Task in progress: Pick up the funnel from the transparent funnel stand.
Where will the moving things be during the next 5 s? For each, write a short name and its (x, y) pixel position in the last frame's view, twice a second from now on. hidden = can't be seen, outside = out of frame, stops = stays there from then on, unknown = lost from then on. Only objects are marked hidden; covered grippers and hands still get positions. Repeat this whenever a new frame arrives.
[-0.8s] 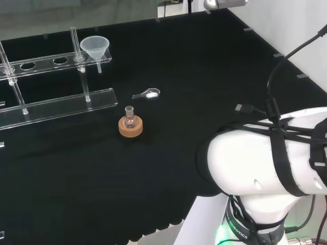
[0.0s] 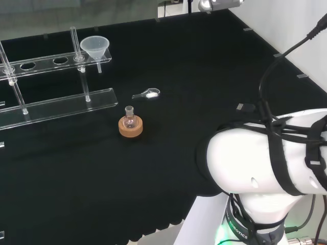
robot's hand: outside outside outside outside outside (107, 10) (97, 22) (92, 32) (89, 35) (87, 39) (88, 42)

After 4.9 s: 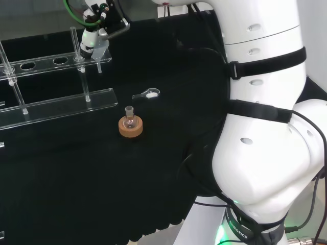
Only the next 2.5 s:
translucent plastic funnel: (96, 50) (96, 50) (96, 50) (95, 50) (94, 47) (90, 33)
robot's hand: (88, 41) (89, 43) (90, 45) (92, 47) (98, 47) (88, 27)

